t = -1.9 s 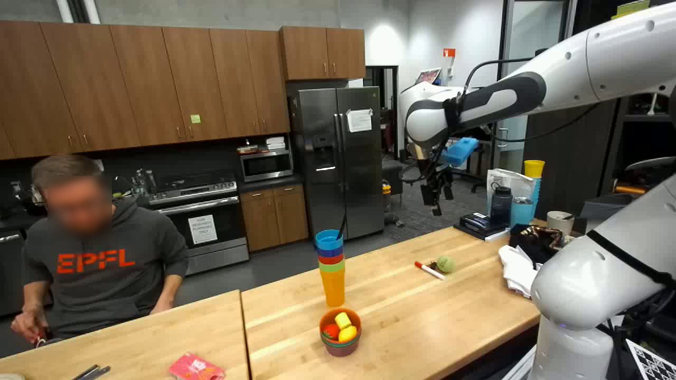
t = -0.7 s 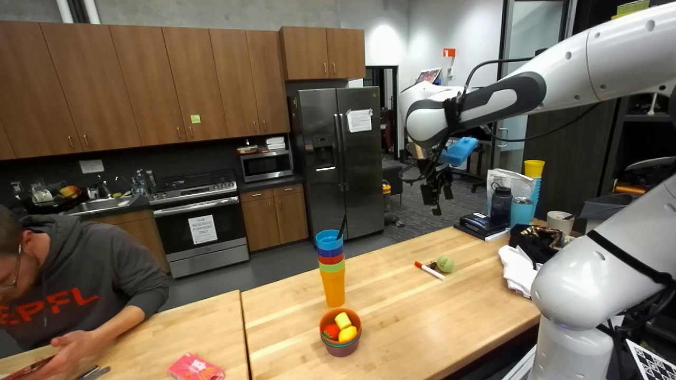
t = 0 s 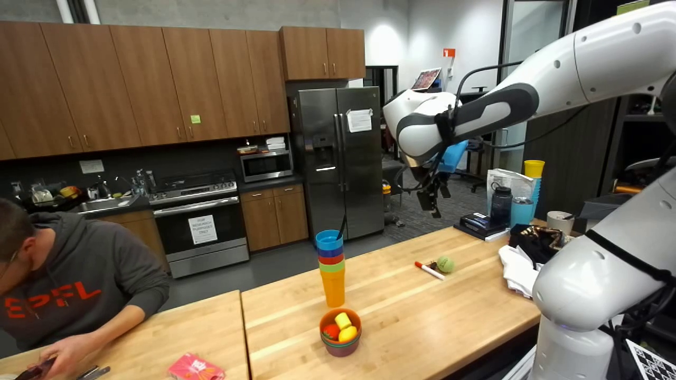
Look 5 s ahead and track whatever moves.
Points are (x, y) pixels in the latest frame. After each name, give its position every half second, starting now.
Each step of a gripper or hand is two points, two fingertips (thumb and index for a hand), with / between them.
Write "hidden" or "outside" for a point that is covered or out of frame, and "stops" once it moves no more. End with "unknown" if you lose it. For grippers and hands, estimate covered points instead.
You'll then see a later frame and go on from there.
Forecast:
hand on the right: (41, 357)/(32, 377) (40, 359)/(29, 378) (30, 355)/(21, 378) (9, 366)/(8, 379) (0, 371)/(2, 379) (1, 373)/(3, 379) (1, 369)/(3, 377) (0, 360)/(1, 373) (0, 351)/(0, 369) stops
gripper: (447, 199)/(438, 218) (437, 207)/(432, 228) (418, 203)/(416, 225) (417, 202)/(415, 225) (417, 202)/(415, 225) (417, 202)/(415, 225) (417, 202)/(415, 225) (402, 220)/(402, 244) (378, 246)/(382, 272) stops

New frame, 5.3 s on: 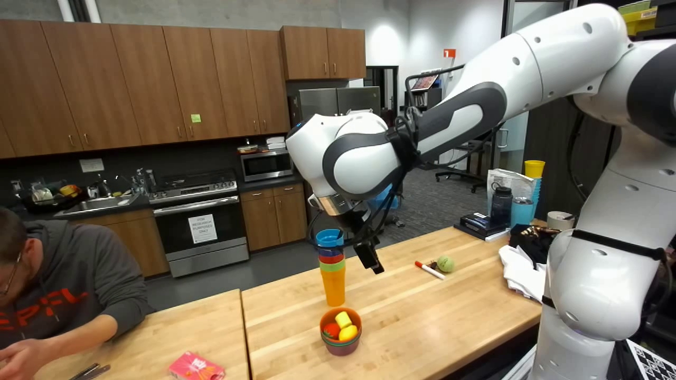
gripper: (376, 246)/(379, 272) (380, 245)/(383, 270) (394, 228)/(391, 249) (403, 219)/(396, 238) (403, 219)/(396, 238) (403, 219)/(396, 238) (403, 219)/(396, 238) (403, 219)/(396, 238) (403, 219)/(396, 238) (403, 219)/(396, 238) (408, 216)/(401, 235)

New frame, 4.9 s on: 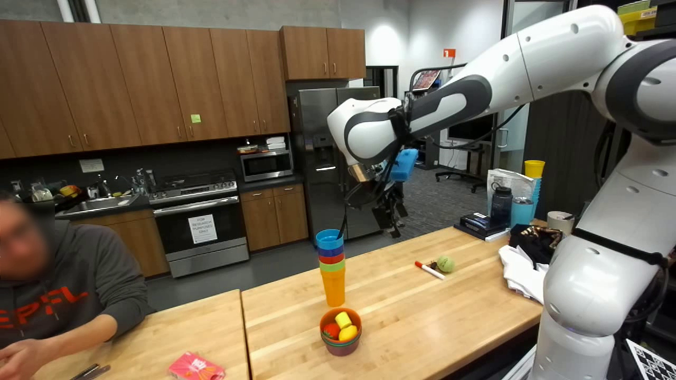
gripper: (404, 218)/(397, 237) (424, 203)/(415, 220) (443, 187)/(430, 202) (446, 184)/(432, 199) (445, 185)/(431, 199) (442, 193)/(429, 207) (428, 221)/(420, 239) (409, 246)/(408, 269) (408, 249)/(408, 271) (408, 249)/(408, 271) (411, 235)/(408, 256)

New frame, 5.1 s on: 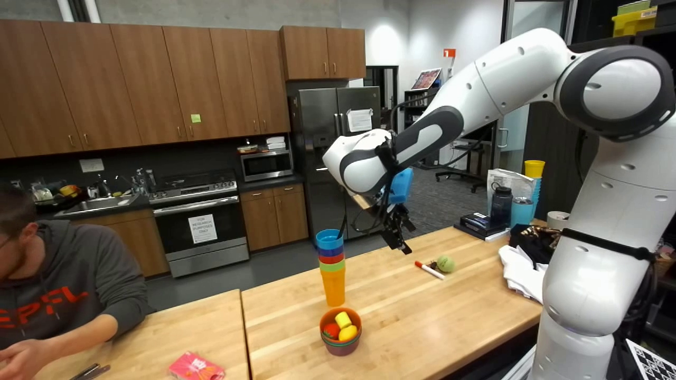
smartphone with red case: hidden hidden hidden hidden hidden (5, 369) (41, 369) (53, 370) stops
hand on the right: (0, 354)/(0, 372) (0, 358)/(0, 375) (0, 364)/(1, 377) (0, 371)/(2, 379) (0, 374)/(3, 379) (6, 353)/(0, 377) (60, 340)/(41, 377) (70, 340)/(51, 378) stops
gripper: (413, 232)/(409, 253) (434, 213)/(425, 232) (441, 200)/(428, 215) (437, 196)/(424, 210) (430, 200)/(417, 213) (430, 199)/(417, 212) (430, 199)/(417, 212) (399, 204)/(384, 214) (368, 195)/(353, 204) (363, 194)/(349, 203) (372, 198)/(357, 208)

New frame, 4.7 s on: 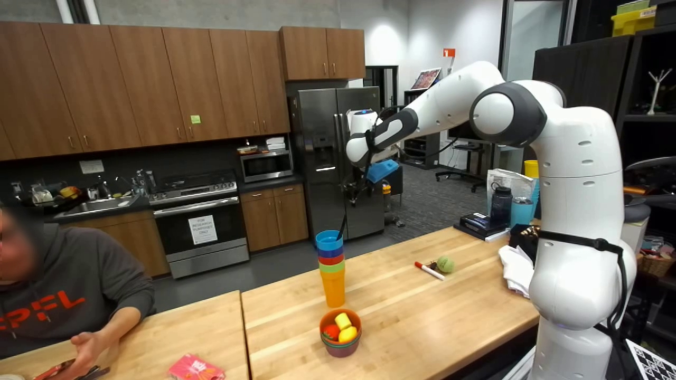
gripper: (369, 198)/(355, 207) (367, 198)/(353, 209) (362, 198)/(348, 209) (362, 198)/(348, 209) (362, 198)/(348, 209) (362, 198)/(348, 209) (362, 198)/(348, 209) (372, 190)/(358, 199) (393, 173)/(379, 182) (412, 172)/(397, 180) (414, 186)/(400, 195)

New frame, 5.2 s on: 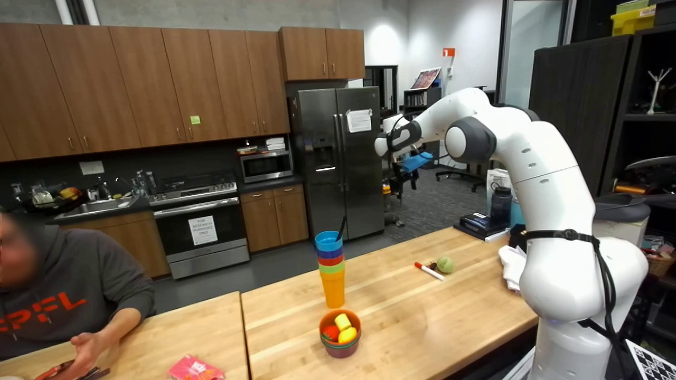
smartphone with red case: (56, 372) (56, 372) (56, 372) (59, 371) (62, 370) (67, 370) (71, 370) (70, 370) stops
hand on the right: (71, 341)/(52, 378) (71, 341)/(52, 378) (71, 341)/(52, 378) (62, 351)/(55, 378) (58, 356)/(59, 378) (62, 354)/(63, 378) (66, 352)/(67, 378) (66, 347)/(66, 378) (64, 341)/(59, 377) stops

